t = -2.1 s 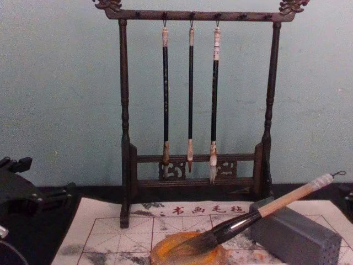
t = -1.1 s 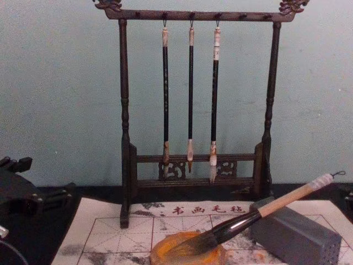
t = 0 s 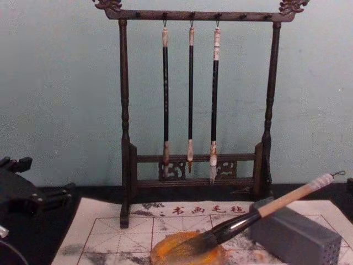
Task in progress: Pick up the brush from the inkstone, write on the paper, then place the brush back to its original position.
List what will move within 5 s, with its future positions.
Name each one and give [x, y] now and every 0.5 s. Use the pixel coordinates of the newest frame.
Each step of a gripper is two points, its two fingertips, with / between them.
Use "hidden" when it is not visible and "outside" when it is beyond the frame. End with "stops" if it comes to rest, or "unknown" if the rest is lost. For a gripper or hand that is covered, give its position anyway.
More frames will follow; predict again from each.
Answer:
right gripper: [349, 184]/[352, 218] [346, 174]/[352, 208] [329, 170]/[342, 203] [313, 167]/[331, 200] [300, 167]/[317, 199] [295, 166]/[312, 198] [295, 166]/[311, 197] [295, 167]/[311, 197] [295, 168]/[311, 198] [297, 172]/[309, 195] [301, 178]/[307, 190]

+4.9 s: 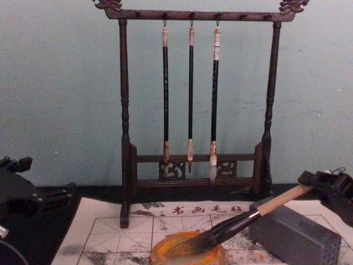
large calligraphy brush with wooden handle: [248, 217] [248, 217] [250, 215] [248, 204] [246, 193] [237, 191] [228, 199] [220, 210] [208, 218] [196, 226] [181, 240]
right gripper: [301, 178]/[307, 190] [301, 178]/[307, 190] [303, 175]/[308, 187] [302, 165]/[308, 177] [301, 154]/[307, 167] [292, 147]/[298, 160] [280, 145]/[286, 159] [267, 150]/[274, 164] [249, 155]/[256, 168] [232, 161]/[238, 173] [214, 169]/[221, 180]

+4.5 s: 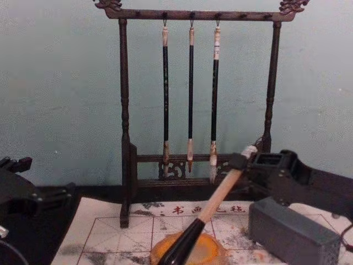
large calligraphy brush with wooden handle: [196, 226] [181, 240] [166, 253] [154, 264] [154, 264] [154, 264] [161, 264] [172, 263] [184, 234] [184, 229] [186, 226]
right gripper: [232, 161]/[238, 173] [214, 169]/[221, 180] [197, 178]/[204, 188] [183, 186]/[190, 195] [182, 190]/[189, 198] [181, 194]/[189, 202] [188, 192]/[195, 200] [201, 184]/[207, 193] [212, 161]/[220, 172] [213, 156]/[220, 168] [216, 156]/[223, 167]

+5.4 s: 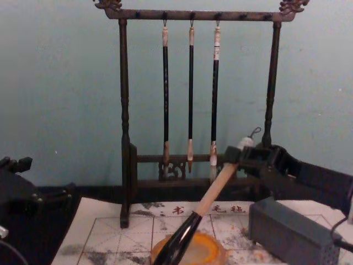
large calligraphy brush with wooden handle: [193, 221] [210, 206] [225, 205] [240, 203] [241, 208] [241, 213] [242, 219] stops
right gripper: [227, 154]/[233, 166] [248, 145]/[255, 158] [267, 150]/[274, 162] [286, 154]/[292, 166] [288, 162]/[294, 175] [290, 171]/[296, 183] [292, 179]/[298, 192] [293, 181]/[299, 193] [293, 182]/[299, 194] [293, 182]/[299, 194] [290, 177]/[301, 197]

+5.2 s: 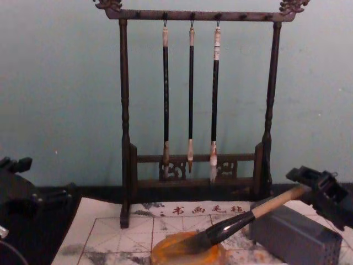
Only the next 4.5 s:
right gripper: [288, 174]/[302, 199] [286, 169]/[306, 204] [288, 167]/[309, 204] [301, 165]/[323, 202] [320, 163]/[344, 200] [328, 171]/[352, 207] [327, 184]/[351, 221] [326, 198]/[351, 235] stops

